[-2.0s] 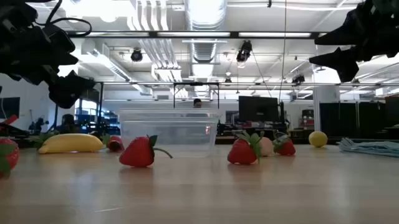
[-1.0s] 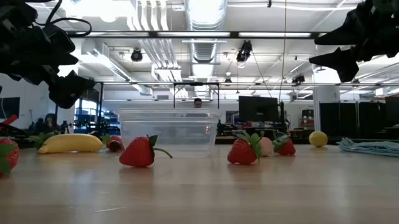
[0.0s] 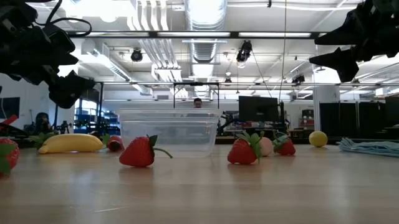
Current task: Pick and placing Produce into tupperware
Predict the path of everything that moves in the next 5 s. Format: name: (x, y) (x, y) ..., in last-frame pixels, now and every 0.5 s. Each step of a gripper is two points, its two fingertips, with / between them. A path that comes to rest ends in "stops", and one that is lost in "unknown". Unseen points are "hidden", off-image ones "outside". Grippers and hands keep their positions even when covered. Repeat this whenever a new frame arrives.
robot's right gripper: (314, 45)/(309, 61) (314, 45)/(309, 61) (314, 45)/(309, 61) (309, 7)/(303, 31) (301, 15)/(307, 29) (295, 7)/(309, 6) outside outside (283, 47)/(297, 46) (309, 94)/(322, 89) (328, 113)/(341, 106)

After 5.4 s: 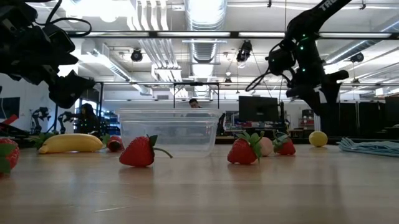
robot's right gripper: (319, 115)/(331, 110) (305, 116)/(321, 111) (307, 116)/(322, 111) (317, 118)/(340, 116) (312, 127)/(335, 130) (310, 135)/(332, 137) (314, 134)/(335, 136) (313, 137)/(334, 139) (313, 143)/(333, 144) (314, 139)/(333, 138) (314, 132)/(333, 130)

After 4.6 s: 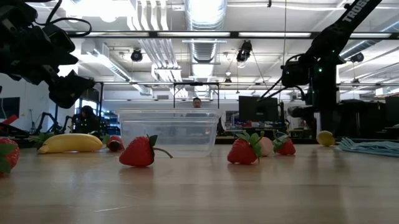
yellow lemon: (325, 139) (321, 139) (319, 138) (316, 138) (311, 138) (309, 138) (308, 138) (310, 138) (313, 138) (316, 138) (326, 138)
robot's right gripper: (314, 139)/(332, 138) (315, 132)/(335, 131) (313, 133)/(332, 134) (310, 129)/(329, 130) (310, 129)/(328, 129) (286, 122)/(303, 127) (306, 107)/(319, 112) (313, 119)/(325, 124) (311, 126)/(322, 131) (316, 131)/(327, 136) (318, 135)/(330, 139)

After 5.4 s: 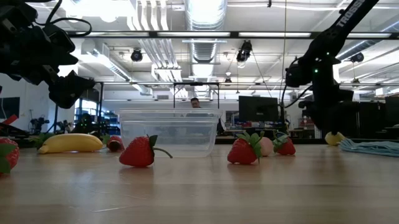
yellow lemon: (335, 138) (333, 138) (331, 138) (330, 138) (332, 138) (333, 138) (333, 138) (327, 137) (297, 121) (251, 95) (214, 87)
robot's right gripper: (322, 132)/(334, 135) (325, 132)/(337, 135) (327, 131)/(341, 133) (323, 136)/(337, 138) (326, 139)/(341, 141) (329, 141)/(345, 142) (330, 142)/(344, 143) (326, 142)/(340, 143) (302, 136)/(318, 137) (232, 104)/(245, 112) (202, 64)/(212, 74)

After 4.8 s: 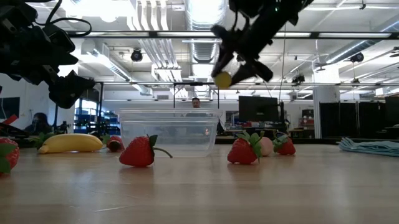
yellow lemon: (223, 80) (201, 99) (179, 118) (156, 138) (144, 138) stops
robot's right gripper: (211, 77)/(223, 86) (184, 79)/(194, 88) (178, 108)/(195, 113) (208, 79)/(226, 78) (233, 111)/(251, 111) (244, 128)/(260, 128) (245, 137)/(261, 137) (246, 142)/(261, 143) (244, 142)/(257, 144) (249, 145)/(258, 146) (241, 138)/(247, 139)

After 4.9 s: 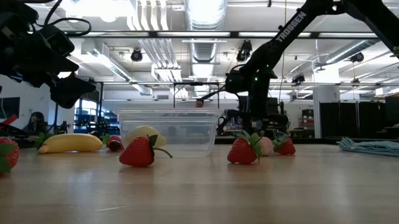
small pinkish-red fruit: hidden (215, 87) (195, 115) (174, 144) (172, 144) stops
robot's left gripper: (91, 95)/(77, 79) (91, 95)/(77, 79) (90, 95)/(76, 78) (78, 89)/(55, 68) (71, 82)/(39, 63) (70, 81)/(37, 61) (74, 83)/(43, 64) stops
robot's right gripper: (246, 143)/(251, 144) (208, 87)/(214, 91) (170, 98)/(179, 103) (189, 83)/(209, 87) (249, 78)/(262, 79) (294, 75)/(307, 74) (296, 108)/(298, 114) (284, 119)/(276, 121) (281, 139)/(273, 139) (286, 151)/(277, 149) (282, 150)/(278, 148)

